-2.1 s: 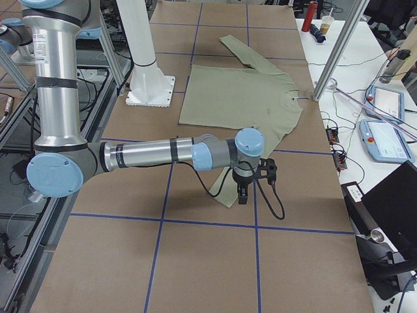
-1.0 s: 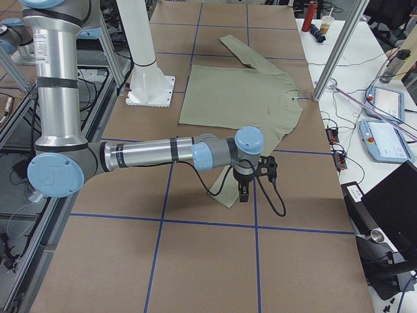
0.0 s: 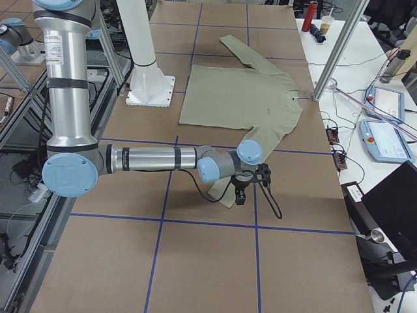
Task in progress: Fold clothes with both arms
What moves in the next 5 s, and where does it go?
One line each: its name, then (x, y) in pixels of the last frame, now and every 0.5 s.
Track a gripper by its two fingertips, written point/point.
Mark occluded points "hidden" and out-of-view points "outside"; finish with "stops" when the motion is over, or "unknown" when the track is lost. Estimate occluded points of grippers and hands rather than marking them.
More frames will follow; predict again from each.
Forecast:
olive green long-sleeve shirt: (244, 104) (244, 104) (244, 104) (244, 104) (244, 104) (244, 104) (244, 104) (244, 103) (243, 100) (240, 95) (240, 95)
robot's right gripper: (237, 184)/(238, 203) (235, 189)/(234, 207) (233, 194)/(232, 211) (233, 196)/(232, 212) (232, 196)/(232, 210) (230, 203)/(230, 206) (232, 194)/(232, 194) (250, 128)/(249, 128) (260, 67)/(259, 68) (251, 57)/(251, 58) (255, 52)/(251, 60)

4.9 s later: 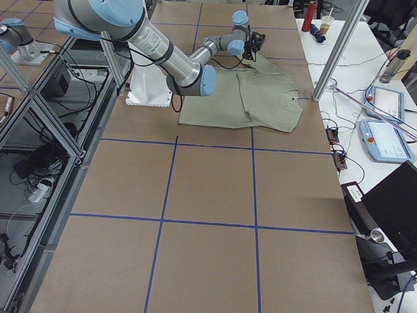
robot's left gripper: outside/(244, 3) (241, 18)/(239, 21) (237, 29)/(237, 33) (234, 31)/(234, 35) (232, 33)/(231, 37) stops
robot's right gripper: (255, 53)/(251, 60) (258, 56)/(252, 69) (265, 80)/(256, 93) (267, 87)/(257, 101) stops

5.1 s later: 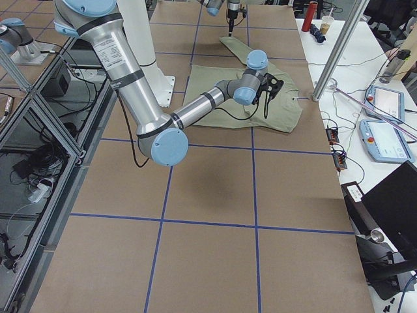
robot's left gripper: (230, 35)/(229, 37) (230, 35)/(230, 38) (230, 35)/(230, 38) (230, 35)/(230, 38) (229, 36)/(229, 38) (229, 37)/(229, 37) (234, 38)/(234, 38) (246, 54)/(246, 54) (256, 80)/(256, 81) (259, 98)/(260, 98) (256, 101)/(258, 101)
robot's right gripper: (266, 89)/(257, 103) (266, 89)/(257, 103) (266, 89)/(257, 103) (266, 89)/(256, 103) (266, 89)/(256, 103) (265, 91)/(256, 105) (263, 97)/(253, 112) (261, 120)/(253, 136) (259, 128)/(252, 145) (258, 131)/(251, 147) (256, 130)/(249, 147)

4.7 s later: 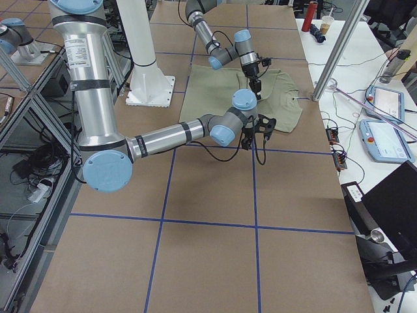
robot's left gripper: (259, 100)/(259, 100) (254, 99)/(257, 98) (245, 81)/(248, 80) (239, 62)/(242, 59) (238, 60)/(241, 57) (239, 59)/(242, 56) (239, 59)/(242, 56) (239, 58)/(241, 54) (232, 58)/(236, 55) (209, 59)/(213, 62) (198, 58)/(200, 63)
robot's right gripper: (257, 131)/(250, 147) (254, 127)/(246, 143) (227, 111)/(219, 125) (198, 102)/(188, 114) (187, 108)/(176, 118) (186, 115)/(176, 123) (186, 117)/(178, 125) (183, 122)/(183, 123) (183, 120)/(183, 120) (183, 116)/(182, 116) (182, 115)/(182, 115)

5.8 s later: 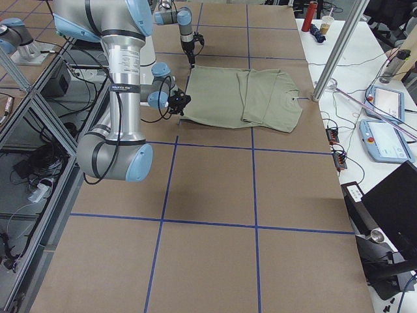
olive green long-sleeve shirt: (240, 98) (240, 98) (240, 98) (239, 98) (236, 96) (234, 95) (242, 97) (251, 98) (257, 99) stops
robot's left gripper: (191, 63)/(193, 68) (191, 64)/(193, 68) (192, 65)/(193, 68) (193, 64)/(193, 64) (185, 58)/(186, 58) (184, 51)/(184, 51) (214, 50)/(214, 50) (246, 47)/(246, 47) (259, 56)/(259, 56) (264, 60)/(264, 60) (266, 62)/(266, 62)
robot's right gripper: (182, 115)/(182, 115) (183, 115)/(183, 115) (183, 115)/(183, 115) (183, 115)/(183, 115) (176, 109)/(176, 110) (180, 100)/(180, 100) (220, 103)/(220, 103) (258, 111)/(258, 111) (276, 117)/(276, 117) (282, 124)/(282, 124) (284, 125)/(284, 125)

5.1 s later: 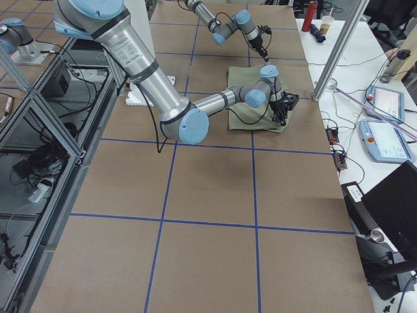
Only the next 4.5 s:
olive green long-sleeve shirt: (259, 100) (259, 100) (259, 100) (259, 100) (259, 100) (259, 100) (252, 101) (240, 102) (225, 105) (207, 110)
robot's left gripper: (267, 62)/(267, 62) (268, 62)/(268, 62) (270, 59)/(272, 61) (271, 58)/(273, 59) (271, 56)/(273, 57) (271, 56)/(273, 57) (271, 56)/(274, 57) (264, 57)/(267, 58) (238, 56)/(242, 56) (223, 62)/(227, 61)
robot's right gripper: (284, 125)/(284, 125) (285, 123)/(284, 124) (272, 119)/(269, 124) (248, 116)/(241, 123) (240, 121)/(233, 129) (236, 123)/(228, 130) (231, 127)/(230, 128) (207, 112)/(207, 112) (167, 106)/(167, 107) (150, 106)/(146, 109)

